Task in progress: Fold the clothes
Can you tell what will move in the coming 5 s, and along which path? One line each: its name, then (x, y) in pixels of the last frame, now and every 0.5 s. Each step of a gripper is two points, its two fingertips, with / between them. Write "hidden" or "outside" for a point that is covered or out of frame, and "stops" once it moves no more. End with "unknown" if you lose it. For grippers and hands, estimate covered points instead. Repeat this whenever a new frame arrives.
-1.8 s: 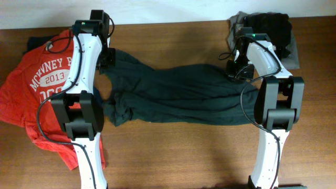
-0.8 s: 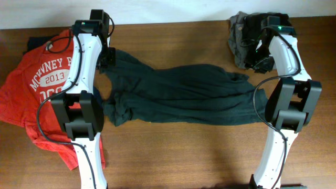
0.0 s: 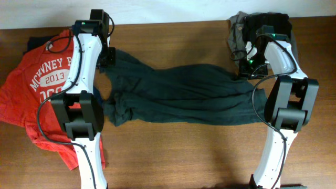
dark green Nike T-shirt: (178, 94) (181, 90) (183, 86) (183, 84) (183, 83) (181, 92) (180, 96) stops
robot's left gripper: (103, 66)/(103, 66) (103, 63)/(103, 63) (102, 40)/(102, 40) (99, 48)/(99, 48) (98, 45)/(98, 45) (107, 63)/(107, 63) (111, 82)/(111, 82) (111, 82)/(113, 82) (110, 80)/(115, 79) (102, 77)/(125, 76) (97, 57)/(122, 55)
robot's right gripper: (239, 77)/(248, 78) (243, 76)/(243, 76) (251, 47)/(251, 47) (271, 58)/(271, 58) (276, 59)/(276, 59) (279, 70)/(279, 70) (278, 79)/(279, 79) (275, 84)/(276, 84) (266, 85)/(267, 85) (260, 84)/(274, 90) (255, 97)/(270, 102)

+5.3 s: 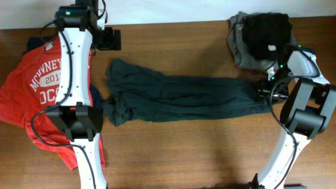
dark green Nike T-shirt: (180, 97) (181, 95) (187, 94) (177, 94) (170, 94) (169, 94) (169, 94) (169, 94) (170, 95) (171, 95) (164, 94)
robot's left gripper: (91, 45)/(117, 44) (70, 43)/(98, 39) (58, 45)/(86, 40) (58, 45)/(86, 40) (58, 45)/(86, 40) (65, 45)/(91, 39) (106, 63)/(127, 63) (119, 88)/(135, 91) (122, 90)/(136, 94) (141, 92)/(141, 92) (124, 93)/(124, 93)
robot's right gripper: (257, 101)/(266, 104) (263, 95)/(264, 95) (268, 83)/(269, 84) (214, 77)/(214, 77) (181, 84)/(187, 84) (182, 85)/(194, 84) (213, 75)/(227, 75) stops

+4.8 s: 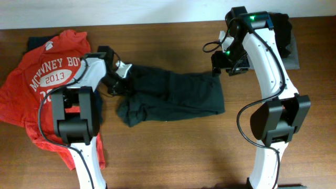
dark green Nike T-shirt: (169, 95) (156, 92) (156, 92) (160, 91) (173, 91) (179, 93) (181, 93) (182, 93) (181, 90) stops
robot's left gripper: (134, 95)/(134, 95) (120, 85)/(120, 85) (119, 85)/(120, 84) (139, 76)/(140, 76) (176, 74)/(177, 74) (188, 77)/(189, 77) (187, 76)/(188, 76) (188, 69)/(209, 79) (165, 34)/(189, 42) (98, 28)/(124, 27) (94, 38)/(120, 35)
robot's right gripper: (214, 75)/(229, 74) (210, 73)/(210, 73) (197, 97)/(197, 97) (195, 99)/(195, 99) (195, 99)/(195, 99) (195, 99)/(195, 99) (206, 77)/(206, 77) (247, 54)/(248, 55) (243, 60)/(245, 63) (188, 71)/(197, 72) (166, 67)/(183, 68)

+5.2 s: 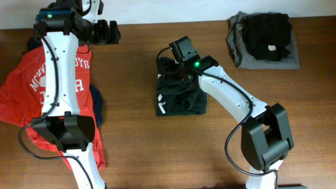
dark green Nike T-shirt: (181, 90) (181, 90) (181, 90) (181, 89) (180, 90) (182, 92) (182, 92) (182, 92) (183, 91) (188, 85) (189, 88)
robot's left gripper: (94, 38)/(120, 36) (94, 38)/(120, 36) (94, 38)/(120, 36) (94, 38)/(120, 36) (95, 39)/(120, 37) (95, 39)/(120, 37) (93, 36)/(118, 34) (68, 41)/(93, 36) stops
robot's right gripper: (166, 71)/(183, 70) (180, 81)/(180, 81) (171, 83)/(182, 78) (175, 86)/(175, 86) (198, 93)/(198, 93) (210, 106)/(216, 106) (187, 85)/(200, 78) (167, 95)/(178, 84) (177, 79)/(177, 79) (217, 54)/(221, 54) (206, 74)/(220, 75)

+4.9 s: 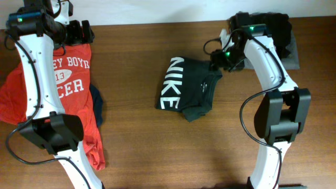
dark green Nike T-shirt: (189, 88) (189, 88) (189, 88) (189, 88) (189, 88) (189, 88) (174, 88) (187, 72) (215, 51) (244, 29) (268, 14)
robot's left gripper: (68, 41)/(93, 36) (69, 42)/(94, 36) (69, 43)/(94, 37) (71, 46)/(96, 40) (73, 49)/(98, 44) (73, 49)/(97, 43) (73, 48)/(97, 43) (73, 48)/(97, 42) (73, 47)/(97, 42) stops
robot's right gripper: (210, 69)/(224, 69) (189, 104)/(201, 103) (193, 120)/(202, 120) (191, 91)/(203, 91) (211, 75)/(226, 81) (205, 86)/(217, 92) (187, 87)/(189, 88) (200, 65)/(200, 65) (222, 14)/(222, 14) outside outside

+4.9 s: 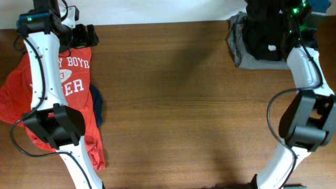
dark green Nike T-shirt: (267, 12) (274, 22) (276, 25) (278, 26) (278, 27) (278, 27) (278, 28) (277, 28) (276, 27) (276, 28) (275, 29)
robot's right gripper: outside (282, 14)/(282, 14) (279, 25)/(283, 44) (296, 31)/(308, 49) (257, 23)/(284, 22) (262, 22)/(281, 22) (272, 27)/(279, 27) (264, 31)/(264, 31) (267, 23)/(267, 23) (257, 29)/(264, 28) (259, 11)/(285, 12)

